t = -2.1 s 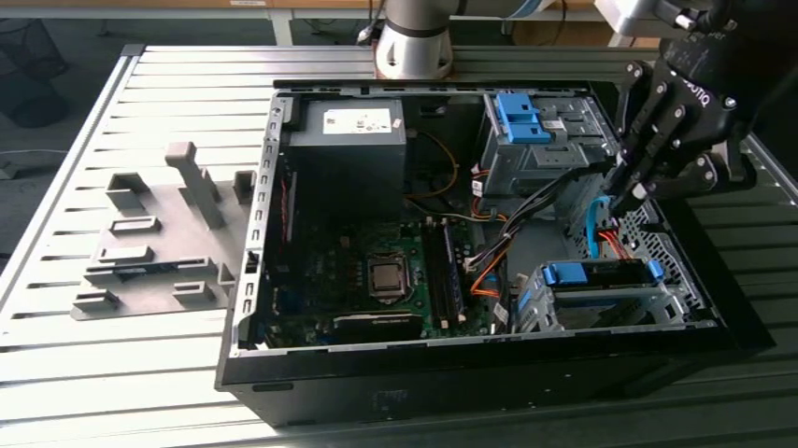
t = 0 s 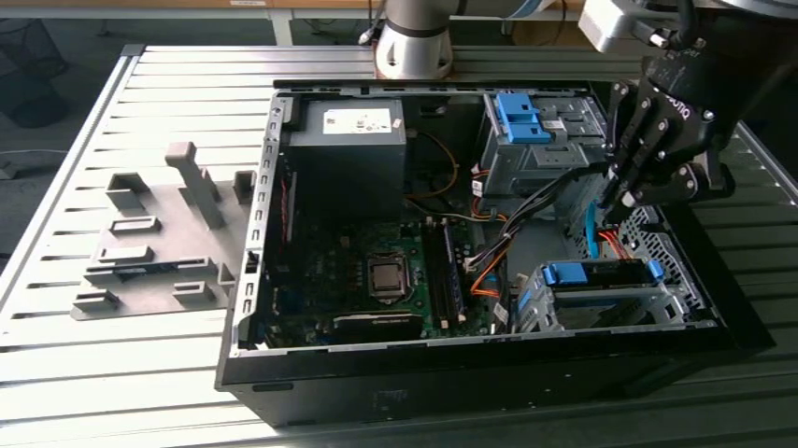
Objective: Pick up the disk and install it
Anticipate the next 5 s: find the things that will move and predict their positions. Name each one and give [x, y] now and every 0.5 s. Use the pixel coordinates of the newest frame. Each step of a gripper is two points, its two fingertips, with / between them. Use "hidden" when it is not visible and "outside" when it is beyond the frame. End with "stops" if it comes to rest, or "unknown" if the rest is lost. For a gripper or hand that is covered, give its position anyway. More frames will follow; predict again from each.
gripper: [609, 206]/[615, 217] [611, 210]/[613, 215] [606, 201]/[608, 206] [607, 210]/[609, 216] [607, 225]/[610, 230] [604, 232]/[607, 237] [604, 243]/[606, 248] [603, 244]/[606, 250] [601, 241]/[603, 247] [601, 246]/[603, 252] [602, 253]/[604, 259]

